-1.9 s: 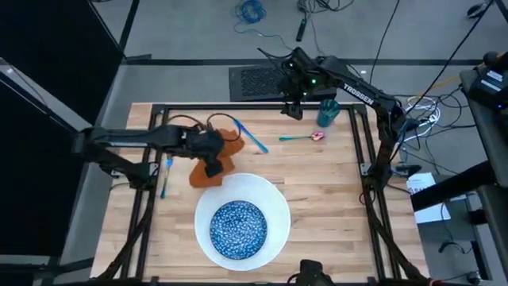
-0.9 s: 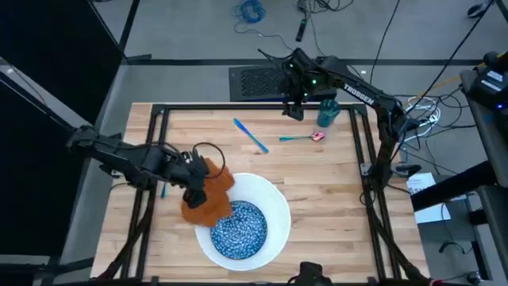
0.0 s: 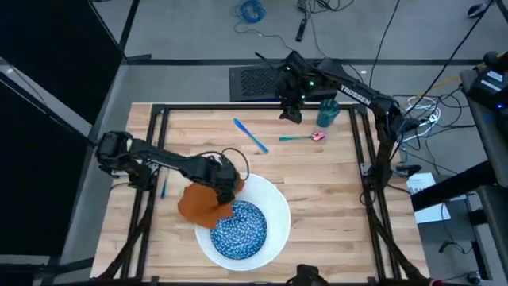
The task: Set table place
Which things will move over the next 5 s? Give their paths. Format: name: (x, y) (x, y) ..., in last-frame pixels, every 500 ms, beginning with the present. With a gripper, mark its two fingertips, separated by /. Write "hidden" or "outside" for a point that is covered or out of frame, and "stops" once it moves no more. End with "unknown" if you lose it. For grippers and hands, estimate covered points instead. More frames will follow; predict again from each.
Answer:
orange cloth napkin: (208, 202) (208, 201) (205, 195) (197, 190) (186, 198) (191, 208) (204, 196) (210, 189) (228, 156) (226, 144) (228, 147)
left gripper: (233, 188)/(235, 184) (237, 185)/(238, 181) (229, 181)/(230, 178) (214, 179)/(215, 176) (190, 189)/(191, 186) (184, 199)/(184, 196) (197, 189)/(197, 185) (205, 181)/(204, 178) (223, 150)/(221, 147) (230, 133)/(228, 130) (231, 131)/(230, 128)
right gripper: (279, 117)/(281, 118) (279, 116)/(282, 118) (279, 116)/(282, 118) (279, 116)/(282, 118) (279, 116)/(282, 118) (279, 116)/(282, 118) (279, 116)/(282, 118) (272, 120)/(275, 127) (253, 131)/(258, 143) (245, 132)/(250, 144) (243, 127)/(247, 139)

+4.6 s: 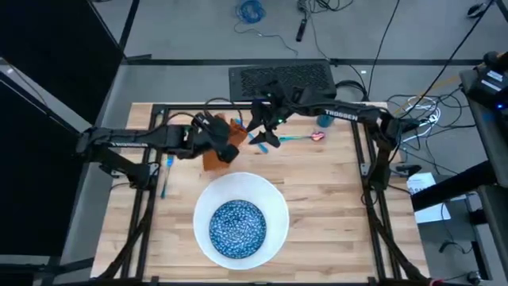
orange cloth napkin: (224, 143) (229, 148) (229, 149) (230, 148) (253, 161) (275, 173) (276, 184) (242, 191) (209, 199) (230, 191) (233, 194)
left gripper: (230, 131)/(229, 128) (232, 131)/(230, 128) (233, 131)/(232, 128) (237, 135)/(226, 120) (236, 134)/(226, 119) (235, 133)/(225, 118) (228, 131)/(220, 117) (210, 130)/(209, 114) (192, 128)/(198, 111) stops
right gripper: (245, 132)/(248, 144) (243, 126)/(246, 138) (244, 128)/(245, 135) (246, 131)/(247, 134) (263, 140)/(265, 143) (280, 149)/(282, 152) (278, 159)/(280, 161) (247, 168)/(249, 171) (217, 178)/(218, 180) (231, 160)/(233, 161) (246, 158)/(250, 169)

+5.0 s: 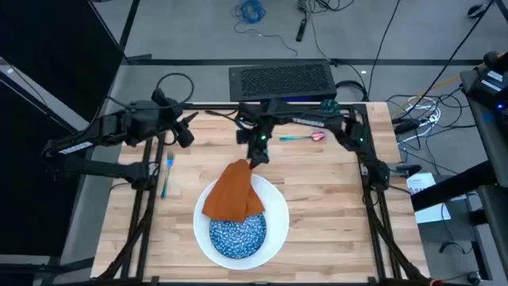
orange cloth napkin: (233, 194) (233, 194) (233, 194) (233, 194) (233, 193) (228, 187) (215, 183) (203, 175) (195, 168) (191, 169) (213, 171)
left gripper: (192, 128)/(198, 111) (214, 146)/(210, 135) (215, 161)/(215, 152) (216, 176)/(221, 168) (217, 184)/(221, 180) (206, 181)/(209, 177) (188, 178)/(190, 175) (179, 168)/(180, 165) (176, 163)/(177, 160) (183, 170)/(185, 167) (211, 172)/(212, 168)
right gripper: (246, 158)/(250, 169) (272, 127)/(279, 140) (282, 123)/(291, 133) (292, 119)/(303, 126) (299, 117)/(310, 122) (299, 117)/(310, 122) (302, 116)/(314, 120) (299, 109)/(305, 120) (294, 107)/(294, 123) (283, 121)/(285, 135) (279, 130)/(282, 143)

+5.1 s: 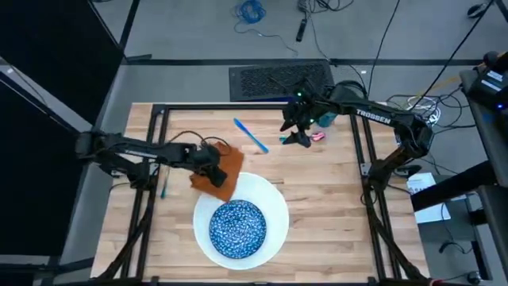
orange cloth napkin: (219, 171) (239, 169) (248, 172) (250, 172) stops
left gripper: (217, 172)/(218, 168) (235, 169)/(237, 166) (249, 169)/(251, 166) (256, 172)/(257, 168) (259, 170)/(260, 166) (251, 171)/(255, 162) (239, 156)/(234, 145) (230, 148)/(225, 138) (225, 146)/(222, 138) stops
right gripper: (279, 131)/(282, 144) (277, 128)/(279, 141) (278, 125)/(279, 138) (281, 117)/(279, 129) (282, 116)/(279, 128) (283, 117)/(281, 129) (269, 121)/(265, 132) (255, 143)/(257, 153) (248, 158)/(255, 165) stops

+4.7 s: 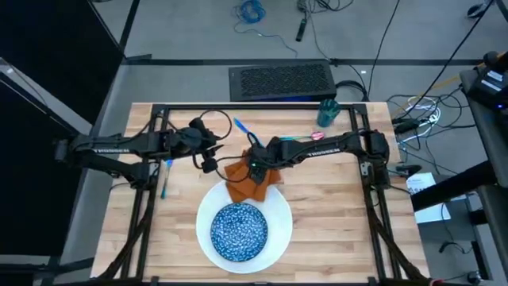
orange cloth napkin: (252, 176) (252, 174) (252, 171) (259, 154) (262, 136) (257, 128) (258, 123) (258, 119) (259, 117) (258, 119) (257, 121)
left gripper: (224, 145)/(221, 137) (223, 146)/(221, 138) (222, 147)/(220, 139) (227, 144)/(225, 136) (242, 140)/(239, 133) (252, 143)/(248, 136) (254, 144)/(250, 138) (255, 146)/(252, 141) (252, 145)/(249, 140) (242, 139)/(240, 135) (231, 134)/(230, 130)
right gripper: (248, 162)/(252, 165) (249, 159)/(252, 161) (249, 152)/(252, 154) (254, 130)/(256, 133) (260, 111)/(263, 114) (259, 100)/(261, 102) (260, 96)/(262, 98) (260, 92)/(262, 94) stops

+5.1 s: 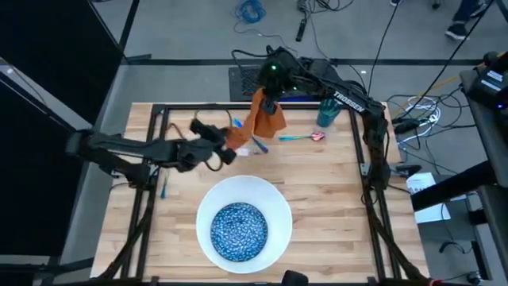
orange cloth napkin: (257, 122) (254, 128) (250, 134) (251, 127) (245, 144) (241, 159) (235, 165) (229, 168) stops
left gripper: (229, 133)/(228, 130) (210, 123)/(209, 120) (204, 121)/(203, 118) (206, 118)/(204, 115) (204, 132)/(202, 129) (200, 150)/(196, 142) (195, 157)/(188, 147) (192, 160)/(184, 148) (201, 164)/(193, 148) (201, 163)/(199, 156) (202, 163)/(201, 158)
right gripper: (261, 92)/(264, 95) (263, 106)/(265, 108) (262, 114)/(264, 117) (260, 109)/(262, 112) (257, 137)/(259, 140) (254, 160)/(257, 162) (255, 161)/(260, 164) (257, 153)/(267, 158) (263, 154)/(270, 163) (258, 167)/(263, 169) (260, 166)/(264, 168)

